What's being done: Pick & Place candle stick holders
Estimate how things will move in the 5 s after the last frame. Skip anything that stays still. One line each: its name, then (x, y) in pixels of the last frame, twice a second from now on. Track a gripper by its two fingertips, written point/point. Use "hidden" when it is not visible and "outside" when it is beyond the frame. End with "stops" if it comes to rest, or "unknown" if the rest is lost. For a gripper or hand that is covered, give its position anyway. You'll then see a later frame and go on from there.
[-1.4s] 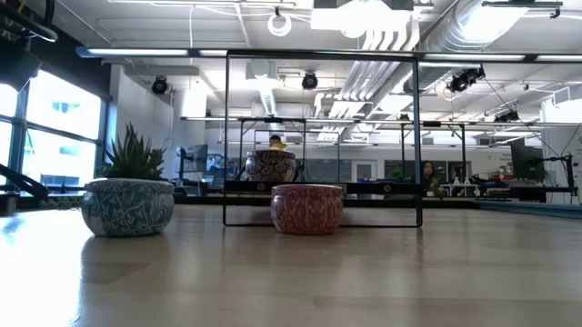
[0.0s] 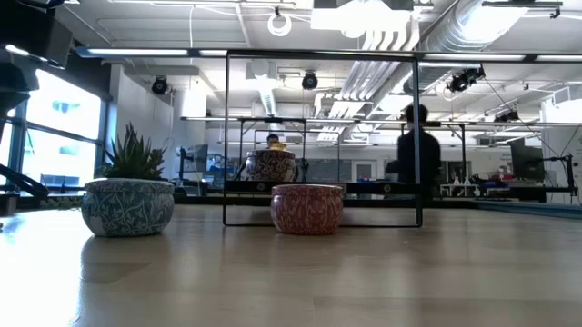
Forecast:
amber glass candlestick holder: hidden hidden hidden (4, 194) (49, 111) (144, 20) (227, 12) (275, 25) (306, 72) (316, 105) (322, 132)
robot's left gripper: outside outside outside outside (39, 82)/(16, 77) outside outside (276, 13)/(278, 8) (300, 69)/(303, 64) (313, 85)/(320, 79) (316, 125)/(325, 121)

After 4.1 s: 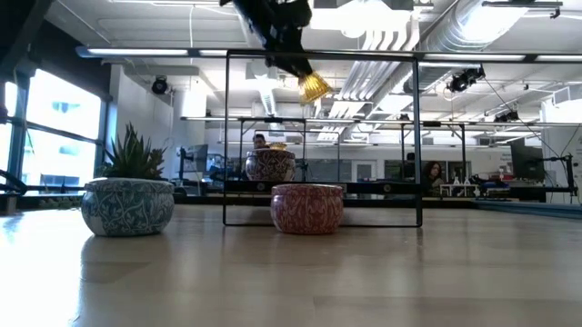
amber glass candlestick holder: (311, 84) (317, 110) (324, 137) (318, 149) (317, 159) (321, 163) stops
robot's left gripper: (304, 77)/(307, 72) (316, 89)/(323, 83) (315, 131)/(324, 127) (306, 136)/(315, 134) (311, 158)/(319, 156) (312, 158)/(325, 155) (314, 129)/(326, 125) (294, 83)/(301, 69) (270, 30)/outside outside outside

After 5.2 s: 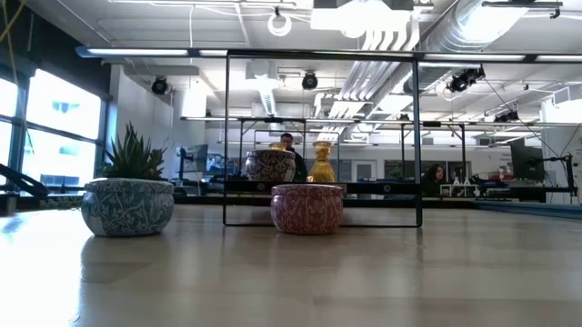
robot's left gripper: outside outside outside outside (106, 22)/outside (149, 79)/(104, 44) (152, 136)/(115, 109) (153, 164)/(119, 134) (145, 198)/(110, 181) (140, 221)/(106, 215) (138, 221)/(100, 217)

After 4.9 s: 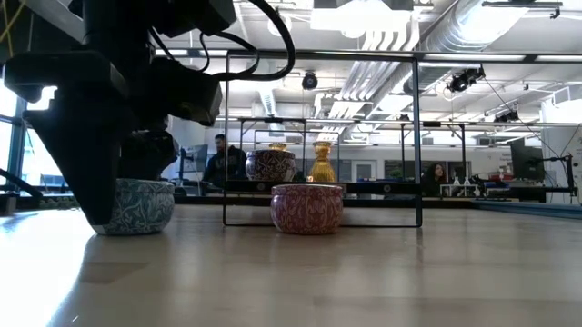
blue patterned ceramic pot: (129, 207) (138, 206) (67, 180) (75, 162) (232, 5) hidden hidden (318, 95) (335, 171) stops
robot's left gripper: (141, 220)/(102, 217) (136, 221)/(108, 218) (62, 209)/outside (74, 201)/outside (244, 13)/outside outside outside (299, 83)/(299, 65) (281, 96)/(280, 89) (296, 43)/(293, 37) outside

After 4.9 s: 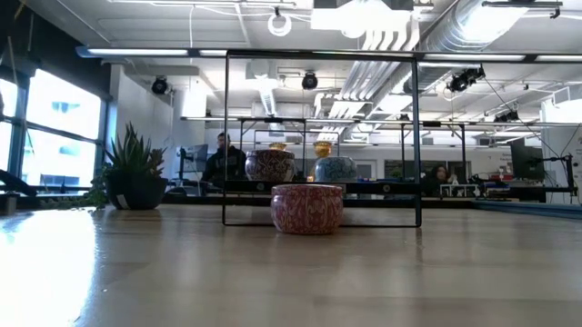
robot's left gripper: outside outside outside outside outside (158, 14)/(153, 7) (157, 29)/(153, 23) (156, 29)/(151, 23) (156, 30)/(151, 23) (151, 40)/(145, 35) (150, 41)/(144, 36)
robot's right gripper: outside outside/(386, 2) (360, 34)/(361, 44) (359, 94)/(360, 100) (338, 96)/(336, 110) (331, 137)/(330, 140) (333, 160)/(331, 163) (334, 160)/(335, 165) (341, 151)/(335, 164) (335, 157)/(332, 165) (333, 157)/(331, 164)

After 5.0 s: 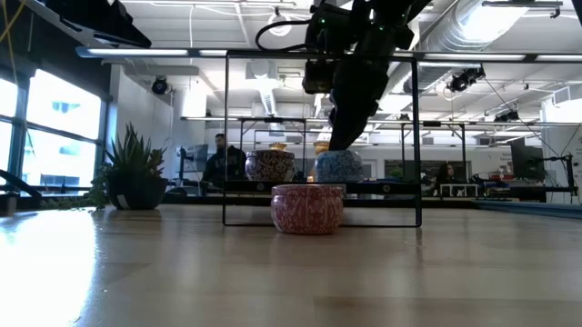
robot's right gripper: (333, 157)/(331, 164) (333, 160)/(332, 165) (339, 161)/(338, 166) (338, 155)/(336, 163) (331, 128)/(332, 135) (338, 118)/(341, 128) (337, 122)/(343, 132) (334, 123)/(338, 132) (336, 124)/(339, 137) (335, 111)/(336, 123) (354, 107)/(343, 128)

